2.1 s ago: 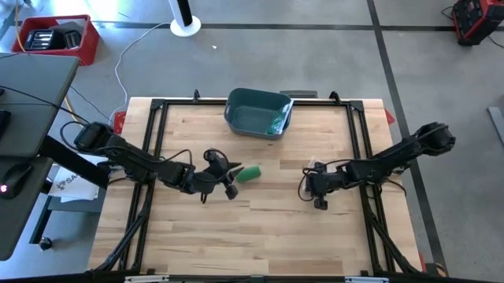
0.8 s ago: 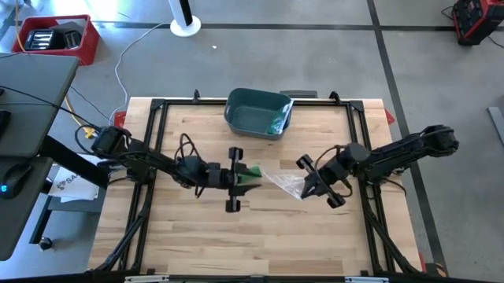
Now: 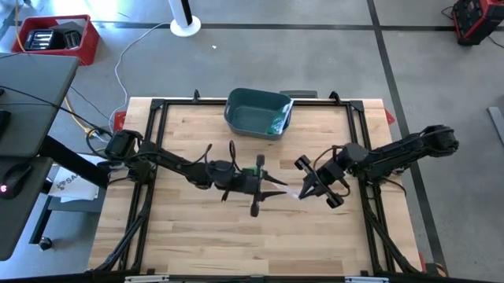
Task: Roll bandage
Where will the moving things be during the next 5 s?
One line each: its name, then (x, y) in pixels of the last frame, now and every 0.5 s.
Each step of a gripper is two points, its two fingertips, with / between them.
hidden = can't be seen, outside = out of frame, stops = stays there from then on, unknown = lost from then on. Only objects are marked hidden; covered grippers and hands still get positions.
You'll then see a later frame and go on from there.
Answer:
clear plastic zip bag: (283, 189) (292, 191) (287, 192) (281, 189) (275, 186) (271, 185) (270, 185) (270, 185) (271, 186) (272, 186) (278, 184)
robot's left gripper: (287, 186)/(286, 192) (288, 188)/(286, 195) (286, 190)/(286, 191) (267, 185)/(267, 185) (267, 184)/(267, 184) (267, 184)/(267, 184) (267, 184)/(267, 184) (268, 184)/(268, 184) (268, 183)/(268, 183) (269, 183)/(269, 183) (275, 171)/(277, 179)
robot's right gripper: (299, 198)/(299, 198) (298, 197)/(298, 197) (296, 196)/(296, 196) (291, 178)/(291, 178) (280, 181)/(280, 181) (276, 188)/(275, 182) (282, 187)/(281, 182) (276, 186)/(276, 185) (277, 185)/(276, 179) (277, 184)/(277, 183) (279, 179)/(279, 179)

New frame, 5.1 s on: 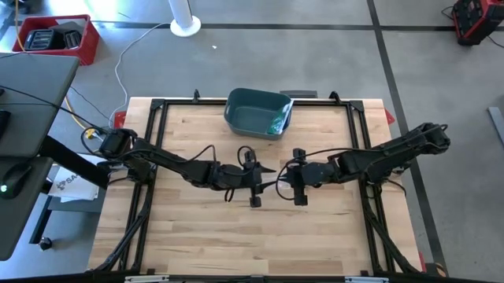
clear plastic zip bag: (280, 184) (279, 183) (276, 182) (271, 181) (269, 181) (269, 182) (267, 180) (269, 181) (268, 183) (266, 183) (263, 184)
robot's left gripper: (276, 171)/(277, 180) (277, 176)/(277, 178) (267, 174)/(268, 176) (262, 175)/(262, 175) (262, 176)/(262, 176) (266, 177)/(266, 180) (269, 171)/(270, 178) (270, 174)/(270, 176) (262, 175)/(262, 177) (246, 179)/(247, 181) (243, 180)/(244, 182)

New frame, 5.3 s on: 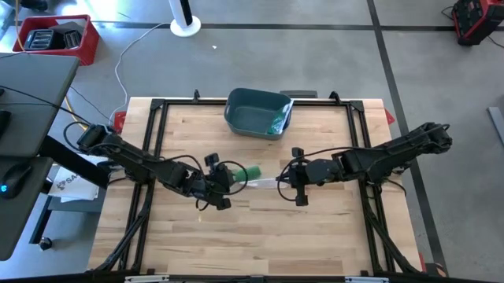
clear plastic zip bag: (261, 184) (263, 190) (264, 194) (266, 194) (268, 192) (269, 189) (268, 187) (267, 185) (259, 181) (240, 157) (233, 157)
robot's left gripper: (236, 175)/(237, 180) (252, 174)/(254, 181) (258, 182)/(260, 189) (262, 191)/(262, 197) (269, 192)/(269, 197) (269, 178)/(270, 183) (268, 178)/(269, 183) (265, 179)/(267, 185) (256, 181)/(257, 182) (219, 154)/(219, 154) (231, 158)/(231, 158)
robot's right gripper: (277, 179)/(277, 179) (277, 186)/(277, 186) (277, 187)/(277, 187) (277, 187)/(277, 187) (277, 186)/(277, 186) (279, 184)/(279, 184) (280, 184)/(280, 184) (279, 184)/(279, 184) (270, 186)/(270, 186) (258, 179)/(257, 170) (242, 178)/(238, 169)

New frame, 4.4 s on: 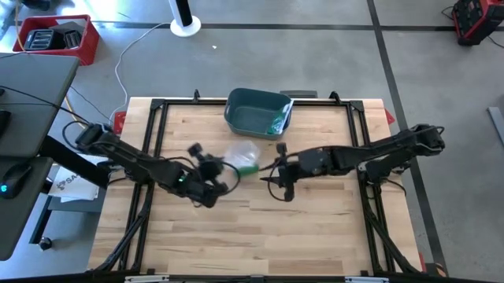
clear plastic zip bag: (242, 157) (235, 157) (230, 159) (233, 156) (222, 159) (212, 163) (219, 162) (234, 166) (237, 169) (240, 167) (242, 167)
robot's left gripper: (227, 158)/(227, 158) (228, 157)/(228, 157) (232, 160)/(232, 160) (221, 157)/(221, 157) (198, 157)/(198, 157) (200, 166)/(200, 166) (205, 166)/(205, 166) (221, 169)/(221, 169) (234, 171)/(234, 171) (242, 173)/(242, 173) (247, 173)/(247, 173)
robot's right gripper: (261, 179)/(260, 173) (242, 178)/(239, 169) (247, 179)/(243, 171) (245, 179)/(241, 170) (263, 181)/(259, 173) (255, 180)/(252, 168) (252, 181)/(252, 178) (260, 178)/(260, 176) (260, 178)/(260, 176) (260, 180)/(260, 178) (260, 174)/(260, 172)

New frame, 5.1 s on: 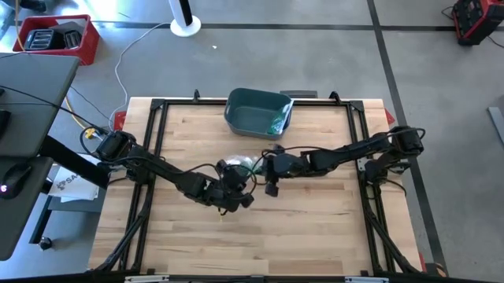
green bandage roll: (247, 171) (246, 172) (246, 173) (246, 175) (245, 178) (250, 191) (248, 194) (244, 197) (247, 190) (249, 185) (249, 185)
clear plastic zip bag: (243, 167) (244, 170) (245, 171) (244, 174) (243, 179) (246, 186) (245, 189) (242, 193) (245, 187) stops
robot's left gripper: (250, 174)/(250, 174) (251, 176)/(251, 176) (236, 172)/(236, 172) (241, 177)/(241, 177) (230, 169)/(233, 172) (217, 168)/(223, 175) (220, 173)/(226, 182) (230, 181)/(233, 191) (230, 180)/(233, 186) (231, 171)/(234, 176) (235, 176)/(236, 178)
robot's right gripper: (257, 173)/(258, 171) (252, 176)/(253, 169) (249, 189)/(249, 178) (251, 191)/(248, 180) (250, 190)/(250, 190) (249, 181)/(249, 181) (248, 184)/(248, 184) (250, 186)/(250, 186) (253, 180)/(253, 180) stops

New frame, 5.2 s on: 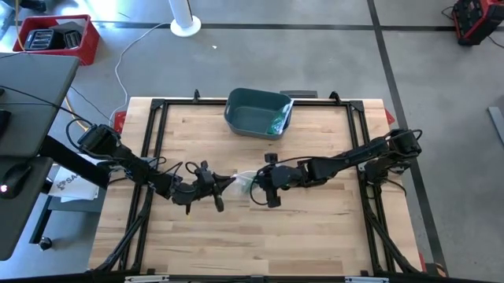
green bandage roll: (249, 186) (251, 182) (253, 186) (252, 191) (249, 196) (246, 201) (248, 198) (249, 199) stops
clear plastic zip bag: (247, 183) (248, 183) (248, 189) (247, 194) (245, 198) (243, 202) stops
robot's left gripper: (235, 177)/(235, 178) (240, 179)/(240, 179) (246, 188)/(246, 188) (246, 188)/(246, 188) (246, 192)/(246, 192) (242, 196)/(242, 196) stops
robot's right gripper: (254, 181)/(254, 181) (259, 182)/(258, 175) (249, 195)/(246, 184) (246, 191)/(245, 186) (250, 188)/(249, 187) (262, 190)/(262, 189) (274, 184)/(274, 182) (265, 186)/(263, 178) (263, 186)/(262, 185) (266, 187)/(265, 184) (259, 190)/(257, 184)

